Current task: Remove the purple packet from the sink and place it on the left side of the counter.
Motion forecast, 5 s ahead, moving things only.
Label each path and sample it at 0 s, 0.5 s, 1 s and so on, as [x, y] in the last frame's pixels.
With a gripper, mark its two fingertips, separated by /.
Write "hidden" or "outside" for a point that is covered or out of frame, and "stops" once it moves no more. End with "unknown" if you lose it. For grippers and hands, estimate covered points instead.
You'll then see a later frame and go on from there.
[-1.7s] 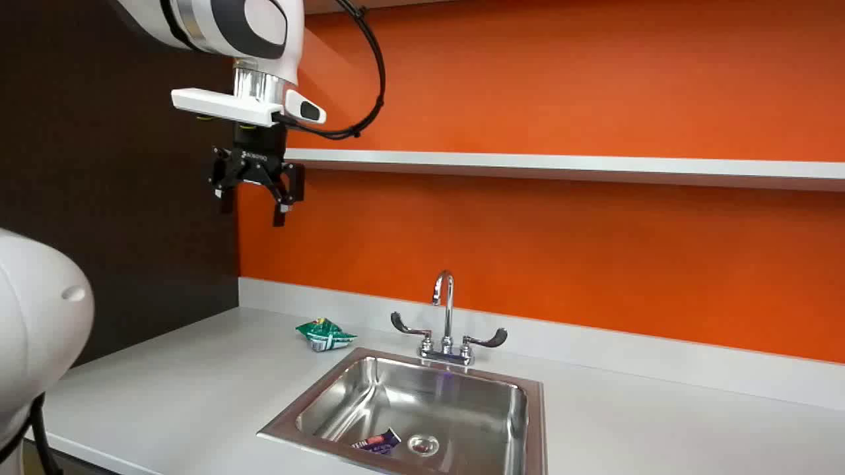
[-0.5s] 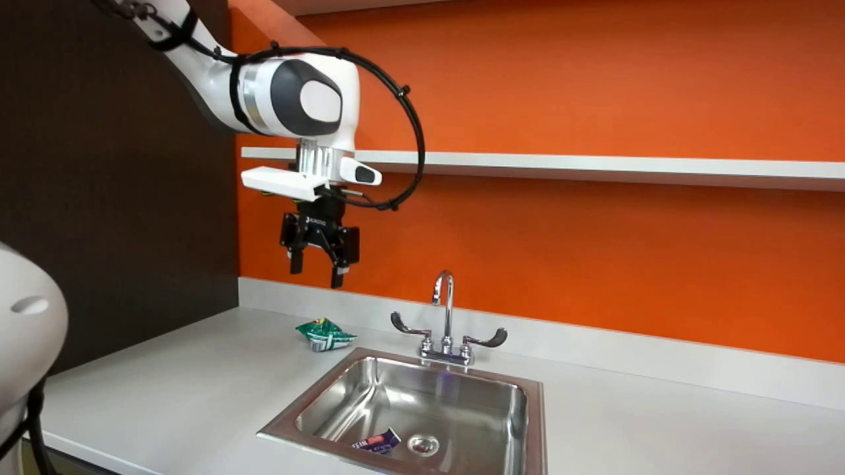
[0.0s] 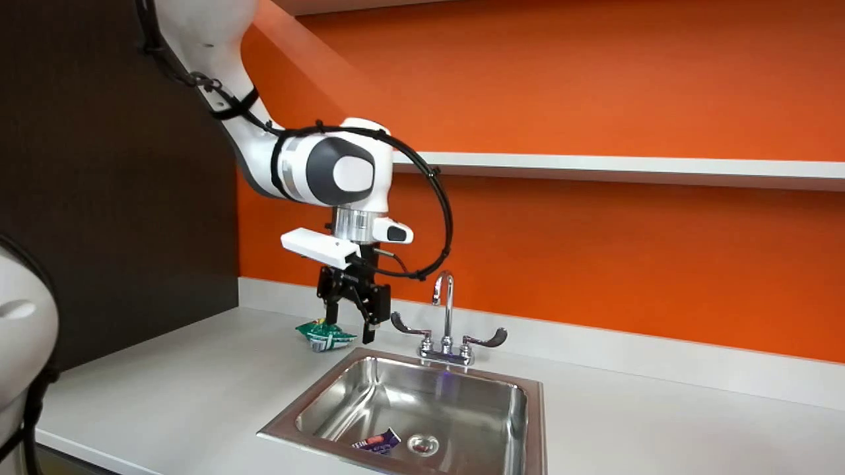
gripper: [368, 339]/[332, 324] [384, 388]/[348, 370] [399, 410]/[364, 394] [403, 416]/[368, 400] [401, 419]/[366, 402] [387, 434]/[356, 416] [376, 440]/[352, 421] [377, 450]/[358, 430] [380, 459]/[361, 439] stops

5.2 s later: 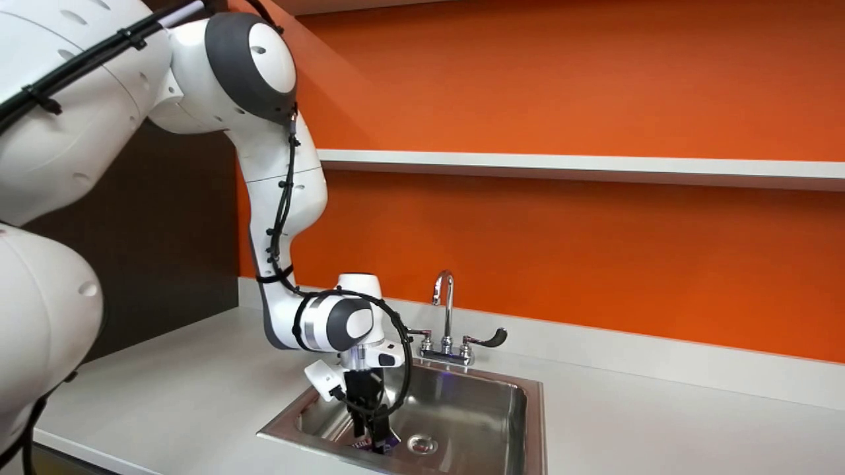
purple packet: [374, 445] [374, 445] [374, 445] [374, 445] [374, 447] [372, 441] [366, 419] [353, 395] [324, 374] [283, 368] [266, 374]
gripper: [380, 455]/[360, 437] [377, 455]/[357, 437] [377, 458]/[357, 440] [374, 459]/[360, 447] [370, 457]/[363, 451] [371, 450]/[364, 444] [368, 425]/[361, 419] [365, 399]/[356, 395] [333, 372]/[320, 370] [288, 363]/[274, 364] [274, 374]/[259, 375]

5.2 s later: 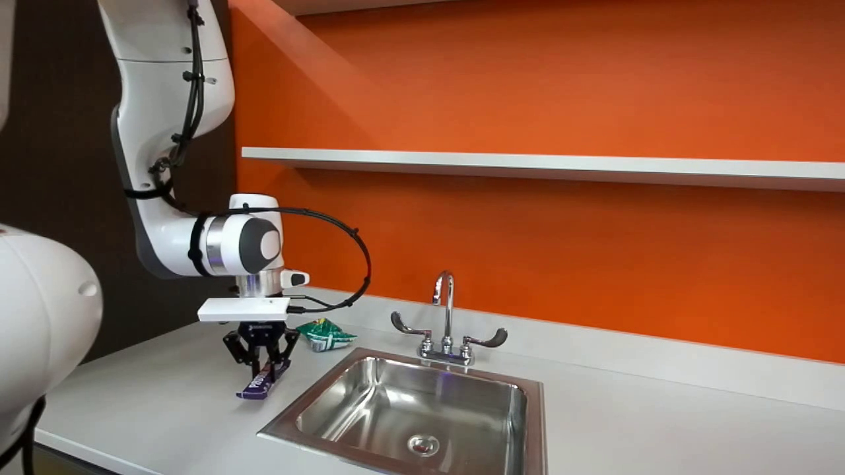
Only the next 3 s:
purple packet: [264, 379] [267, 384] [267, 388] [267, 393] stops
gripper: [275, 378]/[259, 380] [276, 385]/[261, 386] [278, 391]/[263, 392] [292, 384]/[255, 387] [307, 363]/[264, 365] [319, 354]/[277, 352] [311, 361]/[267, 357]

